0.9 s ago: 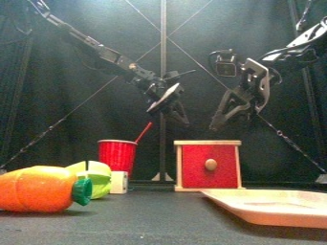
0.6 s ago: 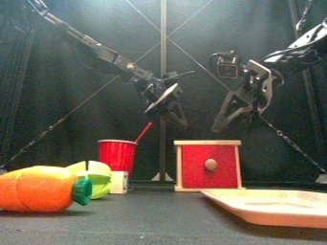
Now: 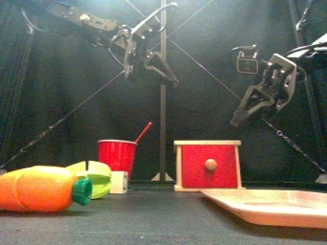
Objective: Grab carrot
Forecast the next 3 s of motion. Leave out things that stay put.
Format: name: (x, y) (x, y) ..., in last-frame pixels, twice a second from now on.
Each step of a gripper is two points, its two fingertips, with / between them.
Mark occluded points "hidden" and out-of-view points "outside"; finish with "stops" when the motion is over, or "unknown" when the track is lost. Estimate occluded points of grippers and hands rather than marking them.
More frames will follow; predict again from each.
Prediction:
left gripper: (177, 83)/(174, 86) (158, 78)/(155, 82) (127, 65)/(121, 70) (28, 74)/(72, 114) (21, 123)/(64, 143) (14, 172)/(56, 171) (11, 198)/(57, 182)
right gripper: (234, 125)/(230, 123) (252, 115)/(249, 114) (255, 114)/(252, 113) (257, 116)/(254, 114) (258, 117)/(255, 115) (258, 118)/(255, 116) (259, 119)/(256, 117)

